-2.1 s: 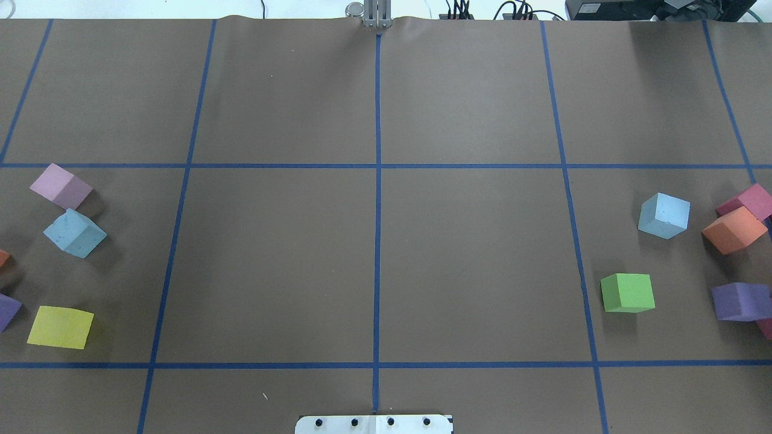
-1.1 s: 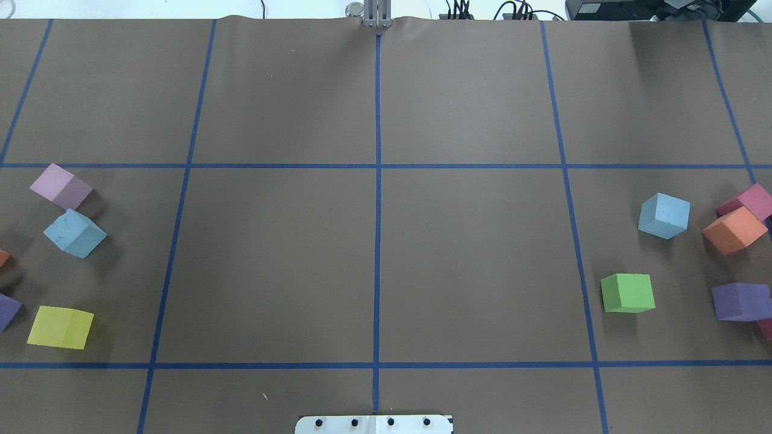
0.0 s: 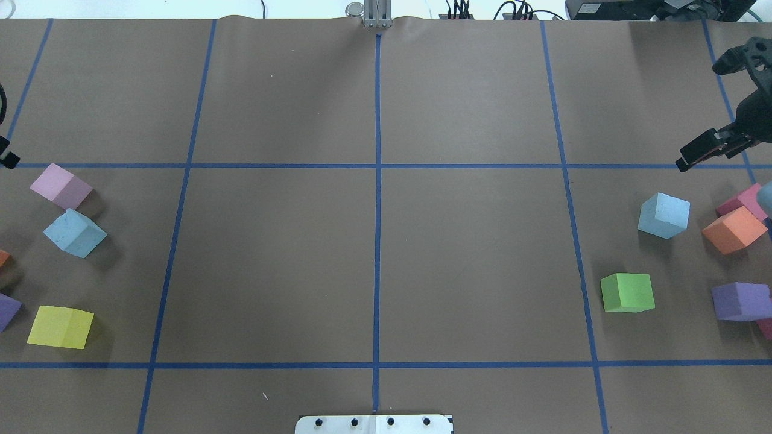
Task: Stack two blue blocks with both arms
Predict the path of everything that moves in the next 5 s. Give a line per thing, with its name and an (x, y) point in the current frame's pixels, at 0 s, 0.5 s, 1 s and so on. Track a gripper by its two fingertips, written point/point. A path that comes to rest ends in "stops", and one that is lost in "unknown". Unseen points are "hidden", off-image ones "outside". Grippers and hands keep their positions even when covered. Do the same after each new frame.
robot's right gripper: (681, 167)/(724, 154) (664, 175)/(701, 155) (648, 194)/(676, 166) (652, 211)/(674, 179) (650, 218)/(668, 185) (653, 219)/(669, 185) (656, 218)/(671, 184) (658, 219)/(673, 185) (659, 224)/(675, 190) (661, 226)/(677, 192) (661, 229)/(676, 198)

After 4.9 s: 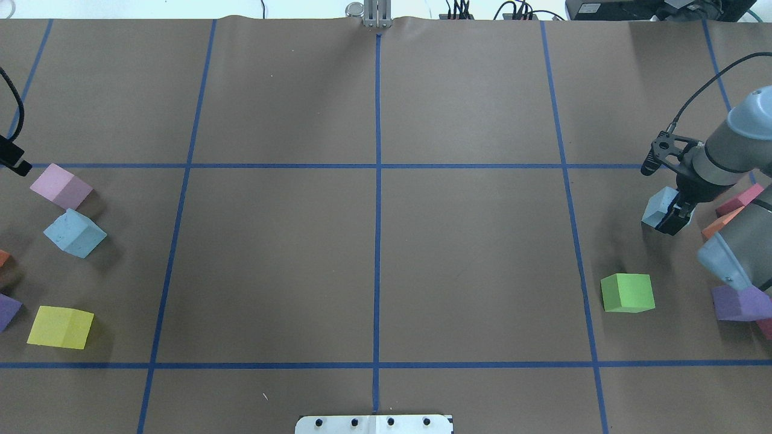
light blue block: (667, 211) (666, 213) (651, 199) (624, 181) (575, 187) (519, 202) (489, 208) (465, 213) (443, 215) (426, 218) (416, 217)
robot's left gripper: outside/(25, 172) outside/(24, 173) outside/(25, 179) outside/(37, 193) (19, 193)/(60, 210) (23, 202)/(65, 216) (46, 214)/(85, 230) (52, 215)/(88, 234) (54, 214)/(90, 233) (55, 213)/(90, 231) (62, 216)/(93, 232)
robot's right gripper: (661, 229)/(676, 197) (658, 226)/(668, 205) (642, 212)/(652, 192) (612, 190)/(627, 170) (556, 188)/(579, 174) (496, 206)/(522, 197) (469, 217)/(497, 211) (441, 218)/(469, 214) (427, 217)/(456, 214) (407, 221)/(435, 219) (404, 222)/(433, 221)

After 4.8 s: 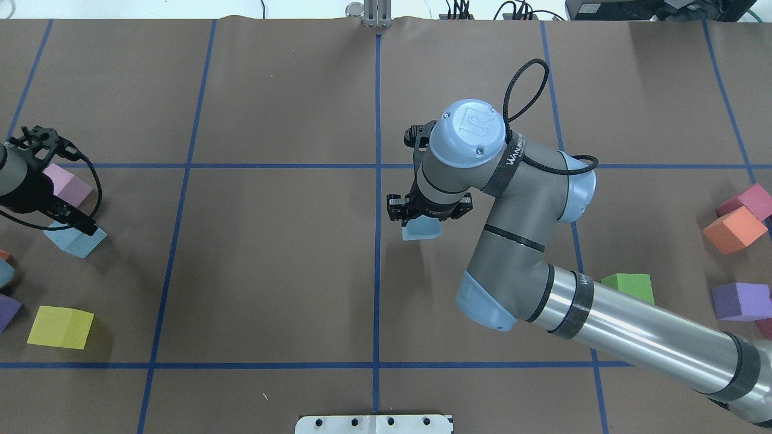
light blue block: (421, 219) (408, 212) (394, 205) (382, 199) stops
light blue block: (75, 233) (76, 233) (79, 234) (85, 232) (92, 225) (112, 206) (159, 174) (245, 159) (302, 163) (335, 170) (365, 178)
robot's left gripper: (60, 214)/(92, 231) (67, 219)/(93, 233) (70, 220)/(95, 231) (79, 215)/(104, 226) (85, 208)/(111, 219) (90, 200)/(118, 210) (145, 160)/(178, 163) (231, 143)/(264, 139) (303, 152)/(336, 148) (332, 163)/(364, 159) (347, 170)/(379, 164)
robot's right gripper: (406, 222)/(434, 221) (395, 218)/(423, 217) (381, 206)/(409, 206) (367, 199)/(394, 199) (365, 200)/(393, 200) (359, 193)/(402, 192) (396, 166)/(440, 164) (468, 142)/(511, 136) (500, 138)/(542, 131) (509, 138)/(550, 130) (512, 139)/(554, 131)

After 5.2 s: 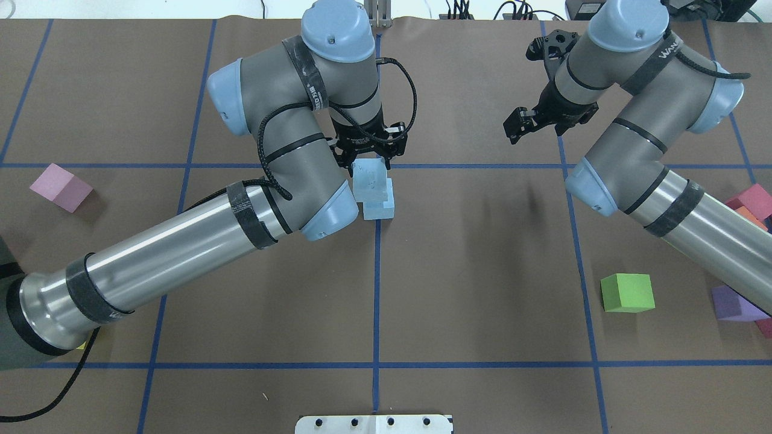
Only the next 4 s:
robot's left gripper: (352, 171)/(384, 165) (354, 172)/(386, 166) (356, 175)/(388, 168) (354, 175)/(391, 168) (349, 169)/(395, 161) (283, 111)/(331, 109) (111, 49)/(160, 62) outside outside
robot's right gripper: (514, 140)/(555, 132) (514, 140)/(556, 132) (514, 140)/(556, 132) (515, 140)/(556, 132) (516, 135)/(558, 126) (566, 97)/(611, 93) (682, 108)/(730, 102) outside outside

